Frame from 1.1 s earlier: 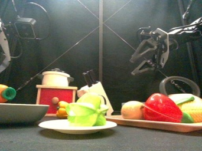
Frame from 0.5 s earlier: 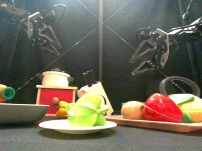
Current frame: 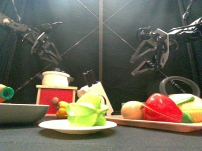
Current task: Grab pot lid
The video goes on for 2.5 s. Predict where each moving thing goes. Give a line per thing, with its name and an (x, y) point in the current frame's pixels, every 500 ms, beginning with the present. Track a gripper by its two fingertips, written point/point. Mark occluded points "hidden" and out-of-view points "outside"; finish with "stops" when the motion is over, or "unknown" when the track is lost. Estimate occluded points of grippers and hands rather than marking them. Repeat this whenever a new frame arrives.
left gripper: (57, 64)/(61, 60) (55, 70)/(59, 67) (55, 71)/(59, 69) (56, 71)/(60, 70) stops
right gripper: (131, 61)/(132, 74) (131, 64)/(132, 76) (128, 65)/(130, 77) stops

